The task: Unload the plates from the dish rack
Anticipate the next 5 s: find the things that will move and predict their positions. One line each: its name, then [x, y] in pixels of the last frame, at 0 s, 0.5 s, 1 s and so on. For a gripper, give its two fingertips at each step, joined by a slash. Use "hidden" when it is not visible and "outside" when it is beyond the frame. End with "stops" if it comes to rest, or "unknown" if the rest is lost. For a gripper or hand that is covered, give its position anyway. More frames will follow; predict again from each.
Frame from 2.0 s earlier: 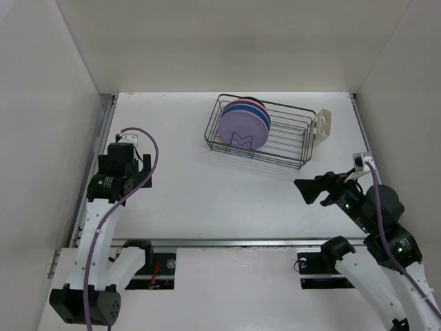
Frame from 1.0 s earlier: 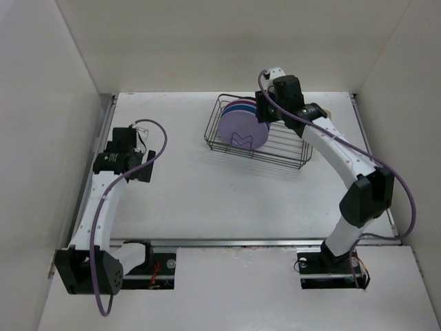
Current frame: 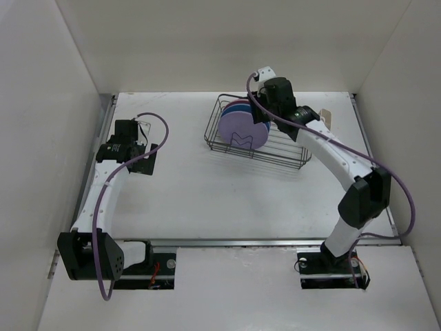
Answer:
purple plate: [243, 130] [243, 130] [241, 123] [217, 132] [196, 184] [194, 185] stops
robot's left gripper: [118, 164]/[146, 170] [119, 164]/[147, 169] [119, 164]/[146, 169] [119, 163]/[147, 168] [127, 155]/[154, 157] [136, 159]/[162, 162] [146, 155]/[170, 158] [148, 152]/[171, 155] stops
robot's right gripper: [253, 112]/[264, 108] [256, 122]/[261, 119] [265, 118]/[265, 118] [237, 122]/[237, 122] [213, 178]/[216, 176] [219, 149]/[230, 143] [253, 131]/[260, 130] [256, 120]/[266, 118] [256, 130]/[259, 129] [257, 112]/[267, 109] [259, 121]/[261, 121]

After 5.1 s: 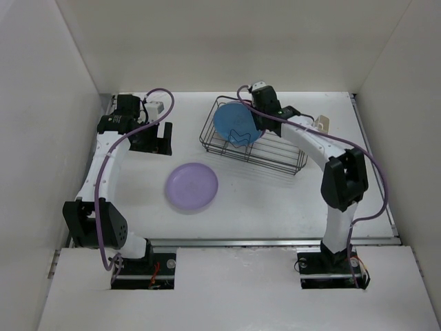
blue plate: [238, 123] [236, 120] [212, 134] [188, 183] [194, 183] [194, 183] [194, 183] [193, 184] [192, 187] hidden hidden
pink plate: [243, 122] [243, 122] [243, 122] [243, 122] [243, 122] [243, 121] [248, 104] [222, 111] [190, 184] [192, 188] [192, 188]
robot's left gripper: [147, 150]/[171, 153] [148, 150]/[171, 153] [138, 149]/[164, 151] [127, 148]/[154, 149] [126, 148]/[154, 149] [127, 150]/[155, 152] [127, 153]/[155, 154] [125, 153]/[153, 154] [114, 152]/[143, 153] [115, 152]/[144, 153] [138, 151]/[164, 152]
robot's right gripper: [261, 122]/[261, 122] [273, 101]/[273, 101] [239, 131]/[239, 131] [211, 174]/[212, 174] [208, 153]/[228, 142] [252, 119]/[271, 114] [271, 113]/[272, 112] [235, 113]/[236, 112] [208, 177]/[217, 168] [216, 138]/[235, 125] [257, 107]/[266, 105]

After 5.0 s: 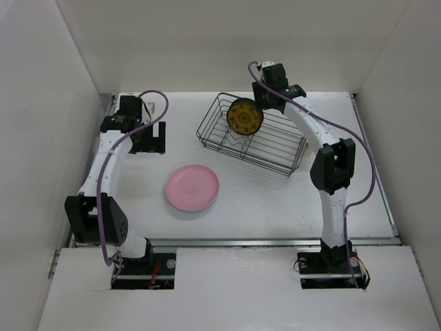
small yellow patterned plate: [245, 118] [244, 116] [242, 106] [235, 89] [204, 136] [193, 144] [177, 140] [163, 148] [160, 151] stops
small teal patterned plate: [247, 114] [247, 114] [247, 114] [247, 114] hidden hidden hidden [246, 113] [244, 109] [223, 112] [196, 118]
robot's left gripper: [136, 152]/[162, 152] [147, 149]/[171, 149] [150, 148]/[173, 149] [156, 140]/[178, 142] [160, 141]/[181, 142] [174, 151]/[176, 151] [154, 138]/[155, 137] [153, 157]/[154, 156] [143, 163]/[154, 156] [132, 151]/[148, 144] [153, 139]/[171, 137]
robot's right gripper: [258, 105]/[267, 103] [254, 112]/[260, 110] [261, 109]/[261, 109] [253, 89]/[253, 89] [212, 143]/[212, 143] [208, 144]/[208, 144] [212, 117]/[228, 113] [254, 103]/[271, 102] [260, 107]/[260, 107] [268, 85]/[268, 85] [216, 116]/[216, 116]

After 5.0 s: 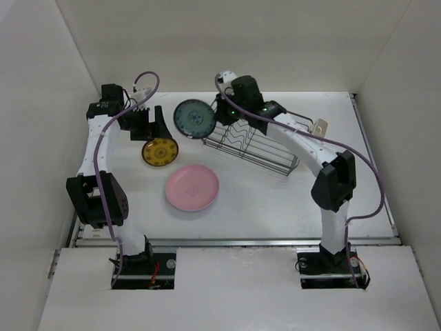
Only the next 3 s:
small teal patterned plate: [195, 119] [173, 140] [164, 140] [156, 147] [160, 150] stops
robot's left gripper: [153, 139]/[171, 137] [164, 147]/[166, 147] [155, 145]/[157, 145] [143, 153]/[157, 144] [126, 155]/[150, 153] [81, 145]/[107, 136] [78, 150]/[102, 139]
robot's right gripper: [215, 116]/[215, 116] [193, 135]/[193, 135] [189, 133]/[205, 126] [202, 117]/[221, 110] [236, 104]/[261, 103] [347, 119]/[372, 137] [350, 125]/[374, 144]

